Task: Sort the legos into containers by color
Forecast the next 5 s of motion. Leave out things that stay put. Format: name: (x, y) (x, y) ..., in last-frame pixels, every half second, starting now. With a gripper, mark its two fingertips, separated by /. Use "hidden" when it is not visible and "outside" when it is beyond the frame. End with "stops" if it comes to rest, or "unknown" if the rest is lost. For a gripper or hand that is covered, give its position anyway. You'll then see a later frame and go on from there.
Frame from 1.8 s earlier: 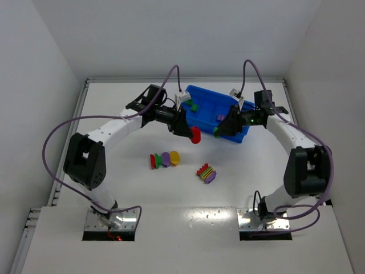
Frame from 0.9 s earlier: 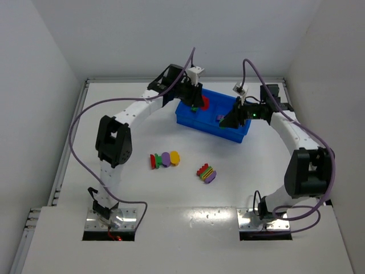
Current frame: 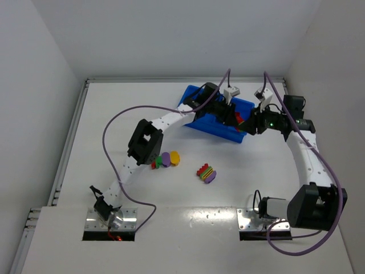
small green lego: (241, 126) (242, 126) (243, 127) (217, 108) (195, 104) (189, 106) stops
robot's left gripper: (236, 123)/(239, 125) (235, 118)/(241, 123) (230, 105)/(241, 113) (155, 57)/(173, 59) (130, 84)/(147, 86) (127, 89)/(144, 91) (166, 114)/(176, 127) (191, 148)/(186, 166) (206, 157)/(194, 172) (207, 162)/(194, 176) (209, 162)/(197, 176)
robot's right gripper: (239, 126)/(243, 123) (241, 127)/(245, 124) (242, 126)/(246, 124) (218, 110)/(222, 107) (189, 100)/(193, 98) (184, 104)/(194, 100) (203, 88)/(215, 82) (241, 135)/(255, 129) (257, 141)/(274, 138) (261, 137)/(278, 134) (262, 137)/(279, 135)

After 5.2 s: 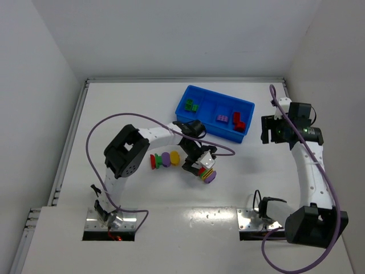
long red lego: (202, 170) (202, 170) (203, 170) (199, 155) (200, 138) (201, 132) (202, 131) (203, 131) (201, 130) (196, 130) (190, 125)
flat green lego: (205, 172) (205, 172) (206, 172) (202, 157) (204, 139) (205, 132) (206, 131) (206, 131) (205, 130) (199, 129) (194, 125)
yellow black-striped lego: (208, 174) (208, 174) (208, 175) (205, 158) (207, 138) (208, 131) (209, 130) (210, 130) (211, 126) (215, 116) (216, 121)
purple rounded lego: (210, 177) (210, 177) (211, 177) (209, 159) (211, 138) (213, 130) (214, 129) (214, 129) (215, 125) (220, 116) (221, 120)
robot's left gripper: (210, 162)/(198, 176) (209, 164)/(198, 176) (208, 166)/(199, 175) (199, 148)/(197, 160) (198, 125)/(202, 138) (199, 124)/(203, 137) (200, 123)/(204, 137) (201, 124)/(205, 138) (200, 122)/(204, 136) (190, 121)/(195, 135) (186, 117)/(192, 130)
robot's right gripper: (262, 137)/(279, 135) (262, 138)/(279, 136) (261, 138)/(278, 136) (247, 138)/(260, 136) (229, 134)/(235, 136) (221, 128)/(226, 128) (215, 128)/(220, 129) (213, 128)/(217, 129) (214, 126)/(216, 127) (225, 110)/(227, 111) (224, 111)/(227, 111)

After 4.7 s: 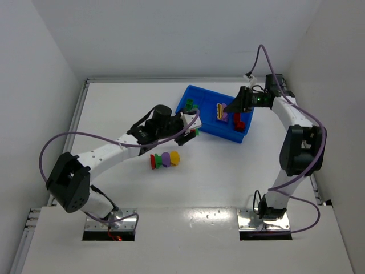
long red lego: (193, 130) (188, 121) (184, 116) (179, 113) (174, 111) (174, 113) (182, 122) (184, 124) stops
flat green lego: (197, 129) (192, 122) (188, 118) (183, 115) (178, 113) (178, 114) (186, 122) (188, 123) stops
yellow black-striped lego: (220, 111) (214, 128) (210, 141) (209, 149) (210, 152) stops
purple rounded lego: (224, 111) (218, 127) (214, 139) (212, 146) (212, 149) stops
robot's left gripper: (189, 121)/(194, 135) (182, 114)/(189, 126) (181, 113)/(188, 125) (173, 110)/(182, 121) (170, 110)/(179, 120) (169, 109)/(177, 120) (178, 115)/(185, 128) (180, 116)/(186, 130) (181, 116)/(187, 129) stops
robot's right gripper: (224, 110)/(227, 111) (224, 116)/(226, 115) (213, 143)/(216, 141) (210, 148)/(214, 144) (207, 151)/(214, 143) (200, 132)/(206, 126) (190, 121)/(191, 122) (190, 119)/(190, 120) (189, 120)/(190, 122) (189, 122)/(190, 123) (188, 123)/(188, 123)

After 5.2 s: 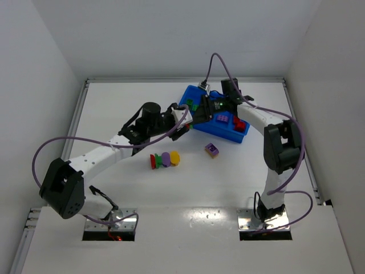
long red lego: (188, 124) (185, 124) (188, 110) (181, 102) (164, 96) (161, 96) (179, 97) (220, 100) (238, 114) (243, 121) (243, 119)
flat green lego: (190, 122) (197, 119) (217, 117) (209, 99) (196, 105) (190, 110) (189, 111) (189, 111) hidden hidden hidden
robot's left gripper: (183, 115)/(189, 129) (181, 115)/(187, 129) (183, 107)/(190, 119) (180, 98)/(189, 108) (151, 89)/(164, 97) (153, 92)/(165, 100) (174, 91)/(184, 100) (216, 92)/(223, 101) (235, 110)/(241, 119) (236, 117)/(242, 125) (235, 106)/(244, 118)
robot's right gripper: (188, 123)/(189, 123) (195, 122)/(196, 122) (214, 119)/(216, 119) (213, 104)/(217, 104) (188, 104)/(192, 104) (184, 104)/(195, 102) (226, 74)/(242, 72) (266, 109)/(286, 112) (275, 126)/(297, 131) (274, 126)/(295, 132) (271, 128)/(292, 133)

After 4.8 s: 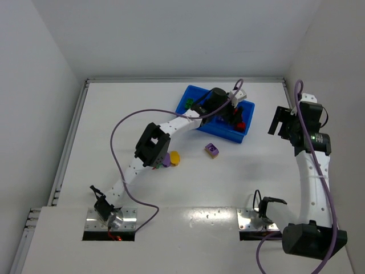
yellow black-striped lego: (211, 152) (211, 152) (211, 152) (211, 152) (211, 152) (211, 152) (203, 144) (190, 132) (177, 120) stops
purple rounded lego: (212, 150) (212, 150) (212, 150) (212, 150) (212, 150) (213, 150) (205, 141) (193, 129) (181, 118) stops
robot's left gripper: (236, 111)/(242, 120) (233, 105)/(244, 118) (180, 59)/(199, 69) (142, 84)/(161, 89) (136, 85)/(157, 90) (137, 85)/(157, 91) (140, 97)/(157, 102) (160, 115)/(167, 121) (168, 118)/(171, 127) (175, 118)/(177, 126) (179, 119)/(179, 122)
robot's right gripper: (273, 127)/(293, 133) (268, 130)/(288, 134) (236, 141)/(248, 133) (211, 154)/(220, 144) (208, 151)/(219, 141) (209, 152)/(216, 146) (205, 148)/(209, 145) (188, 122)/(190, 120) (181, 118)/(183, 117) stops

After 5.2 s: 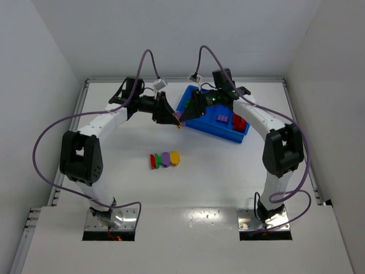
yellow black-striped lego: (176, 121) (177, 124) (204, 108) (209, 108) (208, 118) (208, 118) (208, 118) (208, 118) hidden hidden (208, 118)
purple rounded lego: (181, 119) (205, 108) (227, 110) (234, 112) (232, 113) (226, 104) (224, 114) stops
robot's left gripper: (179, 119)/(179, 123) (177, 128)/(177, 131) (202, 105)/(205, 109) (208, 103)/(213, 106) (203, 96)/(214, 102) (166, 68)/(183, 74) (150, 89)/(166, 97) (147, 126)/(156, 142) (125, 123)/(140, 134) (103, 123)/(121, 128) (102, 126)/(121, 130)
robot's right gripper: (180, 118)/(181, 117) (205, 104)/(207, 103) (225, 112)/(229, 110) (232, 111)/(237, 110) (230, 115)/(235, 114) (223, 103)/(228, 102) (219, 112)/(231, 110) (215, 106)/(227, 102) (192, 156)/(194, 141) (185, 166)/(184, 149) (181, 167)/(179, 150)

